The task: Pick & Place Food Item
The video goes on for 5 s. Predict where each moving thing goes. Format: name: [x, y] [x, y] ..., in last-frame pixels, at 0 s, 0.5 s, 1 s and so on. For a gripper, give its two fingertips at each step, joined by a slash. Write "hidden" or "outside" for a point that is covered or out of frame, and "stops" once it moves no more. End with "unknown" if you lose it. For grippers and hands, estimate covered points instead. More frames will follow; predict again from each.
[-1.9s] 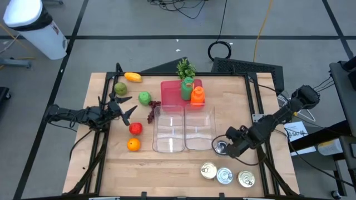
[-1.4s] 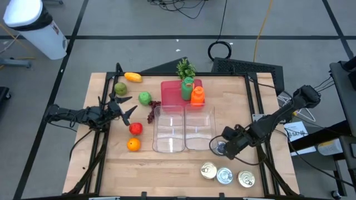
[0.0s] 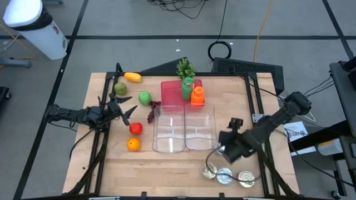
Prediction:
blue can with silver lid: [221, 148] [222, 148] [224, 147] [224, 145] [225, 142] [225, 136] [225, 126] [225, 116] [227, 111] stops
robot's right gripper: [226, 141]/[228, 128] [228, 140]/[230, 128] [224, 132]/[226, 121] [224, 138]/[226, 126] [225, 138]/[227, 126] [230, 129]/[235, 118] [233, 128]/[237, 117] [226, 122]/[229, 111] [224, 119]/[225, 114] [226, 117]/[226, 117] [223, 112]/[223, 112]

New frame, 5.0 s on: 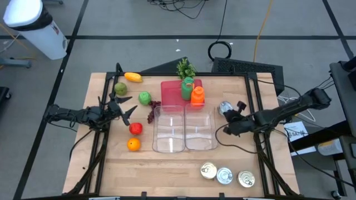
blue can with silver lid: [225, 108] [217, 105] [202, 116] [197, 128] [195, 133] stops
can with gold lid: [246, 179] [246, 179] [246, 179] [246, 179] [246, 179] [246, 179] [246, 179] [246, 179] [245, 181] [239, 168] [229, 144]
robot's right gripper: [223, 112]/[223, 112] [218, 109]/[218, 109] [202, 121]/[202, 121] [196, 124]/[196, 124] [196, 130]/[196, 129] outside/[230, 192] [240, 179]/[238, 170] [243, 179]/[240, 172] [244, 173]/[244, 172] [234, 156]/[234, 156] [228, 133]/[228, 133]

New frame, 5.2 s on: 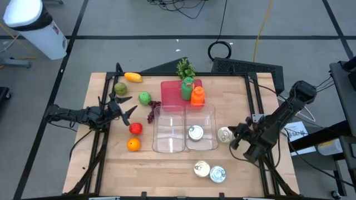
can with gold lid: [225, 134] [225, 128] [226, 128] [226, 128] [224, 124] [223, 123] [224, 123] [223, 125] [224, 126] [223, 125] [215, 122]
robot's right gripper: [228, 127]/[228, 127] [227, 123]/[227, 123] [225, 127]/[226, 125] [222, 136]/[223, 129] [223, 131]/[223, 131] [223, 128]/[223, 128] [223, 121]/[223, 121] [225, 122]/[225, 122] [223, 132]/[227, 122] [223, 131]/[225, 125] [217, 124]/[219, 116]

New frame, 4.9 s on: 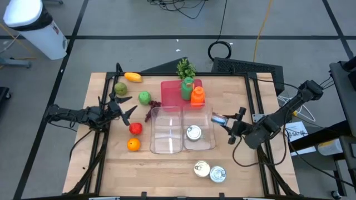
can with gold lid: [219, 119] [200, 130] [197, 129] [193, 129] [190, 128] [190, 127] [192, 125] stops
robot's right gripper: [219, 122]/[222, 116] [201, 133]/[201, 126] [195, 131]/[195, 125] [193, 133]/[194, 120] [192, 131]/[193, 119] [188, 130]/[186, 119] [191, 129]/[188, 121] [195, 129]/[192, 119] [197, 125]/[192, 115] [196, 125]/[191, 117] [195, 117]/[193, 109]

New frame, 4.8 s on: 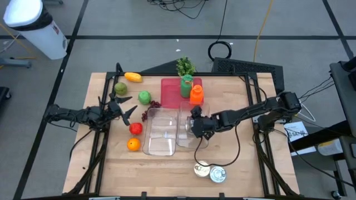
can with gold lid: [193, 123] [190, 123] [190, 123] [189, 124] [188, 124] [188, 125] [188, 128] [188, 131] [189, 130] [190, 128] [190, 127]
robot's right gripper: [194, 124]/[190, 116] [195, 120]/[195, 111] [191, 130]/[196, 121] [187, 129]/[193, 121] [184, 129]/[190, 122] [186, 128]/[190, 123] [186, 133]/[189, 128] [187, 130]/[189, 126] [186, 132]/[190, 125] [185, 129]/[189, 120] [186, 127]/[189, 115]

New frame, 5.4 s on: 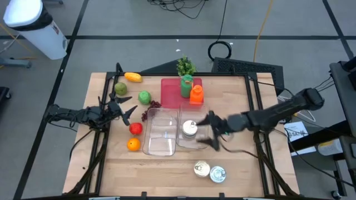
blue can with silver lid: [217, 174] [217, 174] [218, 174] [219, 170] [217, 162] [215, 151] [213, 147] [215, 143] [221, 137] [226, 133] hidden
robot's right gripper: [196, 142]/[195, 127] [216, 192]/[207, 173] [222, 170]/[225, 156] [223, 167]/[226, 153] [228, 147]/[235, 136] [224, 153]/[229, 140] [219, 143]/[225, 131] [221, 136]/[227, 124] [229, 130]/[238, 120] [228, 137]/[235, 126] [220, 145]/[224, 133]

